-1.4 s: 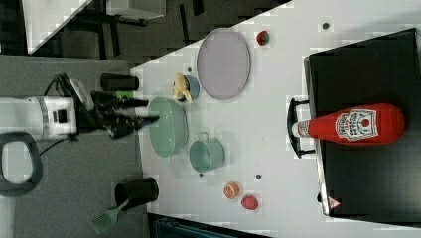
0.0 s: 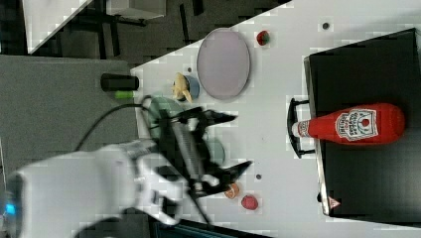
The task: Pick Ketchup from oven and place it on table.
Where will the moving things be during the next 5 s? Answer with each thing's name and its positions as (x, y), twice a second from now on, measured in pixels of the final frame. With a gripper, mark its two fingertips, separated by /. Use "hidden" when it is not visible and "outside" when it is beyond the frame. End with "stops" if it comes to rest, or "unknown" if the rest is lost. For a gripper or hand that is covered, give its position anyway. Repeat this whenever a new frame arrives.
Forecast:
red ketchup bottle: (355, 125) (355, 125) (355, 125) (357, 125) (365, 126) (357, 113) (283, 108) (181, 98) (181, 111) (206, 129) (241, 134)
black robot gripper: (237, 117)/(253, 162) (306, 110)/(317, 159) (330, 103)/(338, 153) (346, 100)/(350, 148) (354, 105)/(354, 145) (350, 94)/(349, 136) (282, 92)/(287, 130) (177, 88)/(192, 119) (177, 103)/(192, 127) (203, 123)/(216, 139) (233, 126)/(247, 145)

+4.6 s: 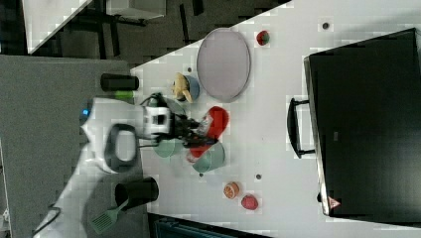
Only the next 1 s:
red ketchup bottle: (209, 131) (243, 135) (259, 138)
black robot gripper: (206, 125)/(218, 141) (234, 126)/(247, 145) (237, 125)/(250, 145)

